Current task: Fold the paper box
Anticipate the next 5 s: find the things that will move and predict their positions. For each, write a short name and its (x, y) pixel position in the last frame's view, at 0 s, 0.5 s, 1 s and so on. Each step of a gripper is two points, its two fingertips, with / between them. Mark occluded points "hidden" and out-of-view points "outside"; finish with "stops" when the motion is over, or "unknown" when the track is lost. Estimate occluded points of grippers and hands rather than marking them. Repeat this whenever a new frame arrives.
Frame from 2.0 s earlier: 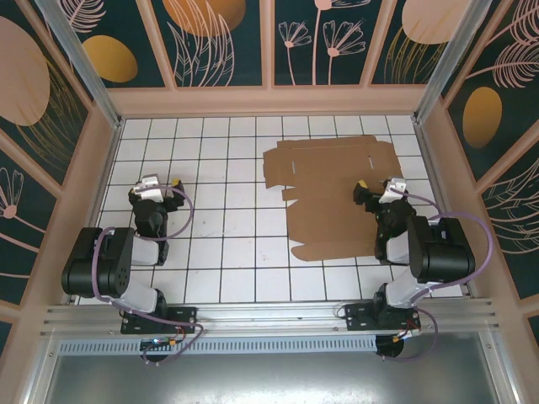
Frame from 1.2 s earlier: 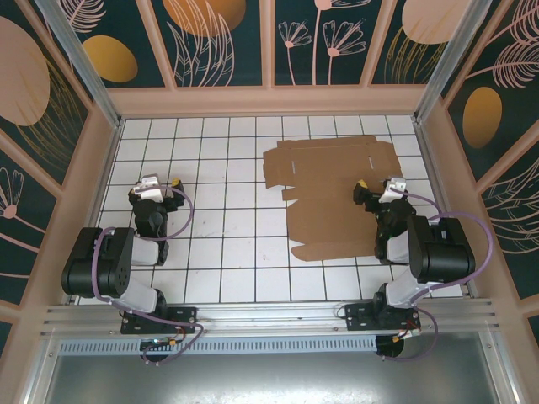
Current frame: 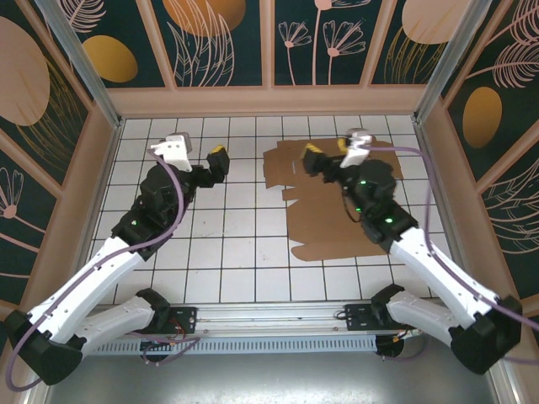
brown cardboard box blank: (335, 197) (335, 197) (317, 192) (270, 201) (269, 203) (265, 203) (258, 203) stops
robot's left gripper: (186, 148)/(220, 147) (223, 208)/(224, 208) (225, 211)/(226, 211) (239, 203)/(240, 203) (261, 223)/(261, 223) (251, 223)/(251, 223) (242, 213)/(242, 213) (238, 220)/(239, 219) (241, 219)/(241, 219) stops
robot's right gripper: (309, 146)/(338, 142) (321, 205)/(330, 206) (307, 213)/(308, 213) (253, 223)/(258, 223) (305, 212)/(319, 214) (305, 212)/(320, 216) (307, 204)/(324, 211) (318, 201)/(329, 216) (308, 182)/(312, 196) (309, 169)/(312, 182) (311, 175)/(312, 181)

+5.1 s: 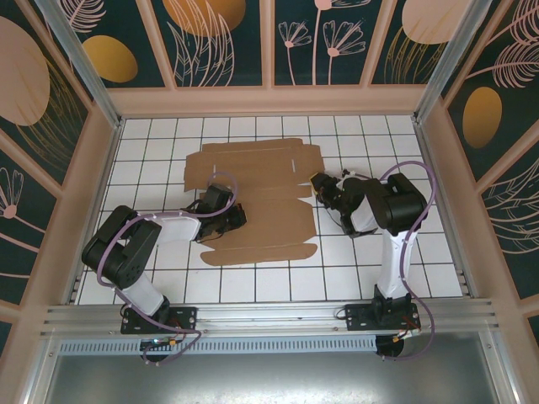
brown cardboard box blank: (255, 200) (260, 198) (275, 189) (292, 171) (302, 151) (293, 165) (279, 188) (276, 192) (280, 188) (272, 192) (269, 194)
robot's left gripper: (243, 218)/(244, 218) (239, 220)/(246, 218) (214, 190)/(233, 184) (201, 188)/(222, 181) (174, 181)/(196, 171) (167, 174)/(189, 165) (248, 200)/(249, 200) (261, 216)/(261, 216) (249, 191)/(250, 191) (243, 163)/(244, 162) (236, 191)/(236, 191)
robot's right gripper: (312, 176)/(313, 180) (314, 178)/(314, 178) (323, 154)/(323, 154) (348, 100)/(348, 101) (253, 99)/(253, 99) (208, 192)/(227, 183) (287, 165)/(287, 165) (311, 187)/(311, 187) (306, 208)/(306, 208) (272, 188)/(287, 190) (328, 170)/(346, 179)

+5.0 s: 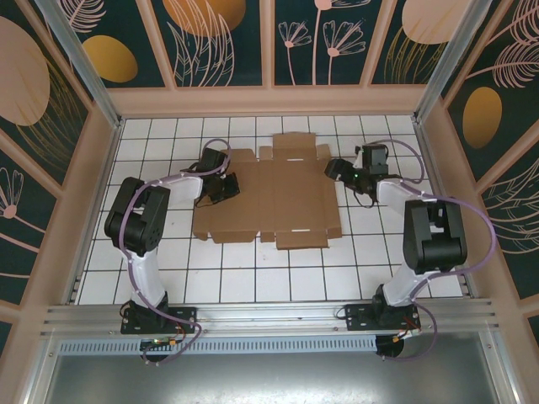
robot's left gripper: (236, 191)/(236, 191) (238, 189)/(239, 189) (239, 188)/(239, 188) (239, 188)/(239, 188) (240, 188)/(240, 187) (240, 188)/(240, 188) (241, 189)/(242, 188) (245, 195)/(245, 195) (256, 203)/(256, 202) stops
robot's right gripper: (328, 169)/(346, 178) (324, 181)/(336, 190) (317, 187)/(324, 194) (318, 191)/(328, 197) (321, 193)/(324, 197) (327, 199)/(330, 202) (327, 200)/(328, 201) (326, 180)/(327, 180) (291, 175)/(294, 175) (280, 179)/(285, 178) (305, 169)/(307, 166)

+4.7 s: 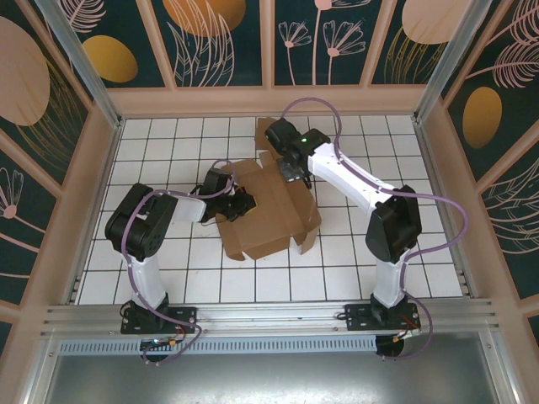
brown cardboard box blank: (271, 197) (273, 197) (267, 197) (278, 196) (290, 195) (291, 193) (283, 185) (265, 187) (260, 188) (260, 190) (260, 193)
robot's left gripper: (256, 206)/(256, 205) (255, 207)/(255, 207) (239, 169)/(244, 162) (252, 152)/(256, 142) (261, 182)/(267, 177) (249, 211)/(254, 207) (246, 210)/(250, 207) (244, 175)/(253, 168) (254, 150)/(262, 139) (259, 142)/(265, 130) (260, 139)/(262, 135)
robot's right gripper: (298, 171)/(301, 169) (309, 169)/(310, 166) (305, 165)/(307, 162) (297, 160)/(299, 157) (344, 137)/(363, 135) (339, 179)/(359, 181) (337, 181)/(339, 181) (317, 163)/(317, 163) (303, 152)/(303, 151) (296, 153)/(296, 153) (293, 157)/(293, 156)

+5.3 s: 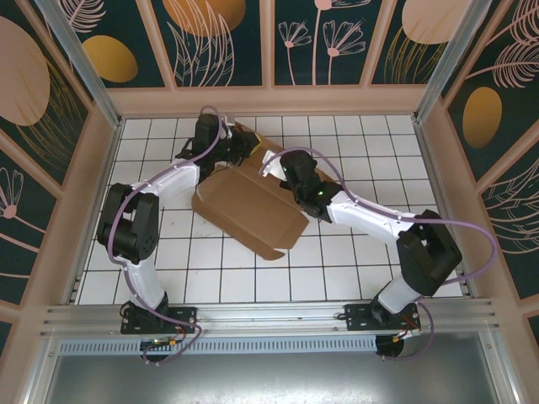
brown cardboard box blank: (259, 191) (253, 205) (250, 211) (249, 216) (248, 217) (246, 217) (244, 218) (244, 220) (244, 221) stops
robot's left gripper: (260, 141)/(260, 141) (245, 153)/(245, 153) (230, 167)/(230, 167) (226, 173)/(227, 172) (225, 173)/(225, 173) (222, 173)/(222, 173) (219, 173)/(219, 173) (217, 175)/(217, 175) stops
robot's right gripper: (290, 163)/(295, 153) (282, 159)/(296, 148) (292, 159)/(305, 161) (291, 170)/(306, 177) (280, 172)/(290, 178) (286, 168)/(301, 175) (290, 203)/(293, 204) (296, 200)/(296, 200) (302, 203)/(302, 203) (295, 202)/(296, 202) (277, 206)/(277, 207)

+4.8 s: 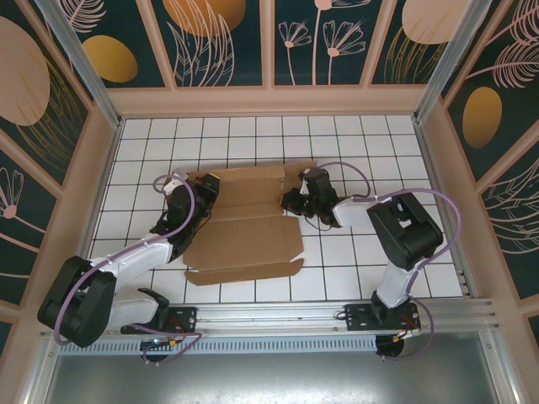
robot's right gripper: (282, 202)/(283, 202) (281, 196)/(284, 196) (325, 163)/(331, 164) (307, 181)/(312, 179) (290, 195)/(293, 191) (281, 200)/(285, 194) (280, 197)/(284, 193) (283, 196)/(290, 189) (281, 198)/(293, 185) (275, 184)/(284, 176) (278, 176)/(283, 173)

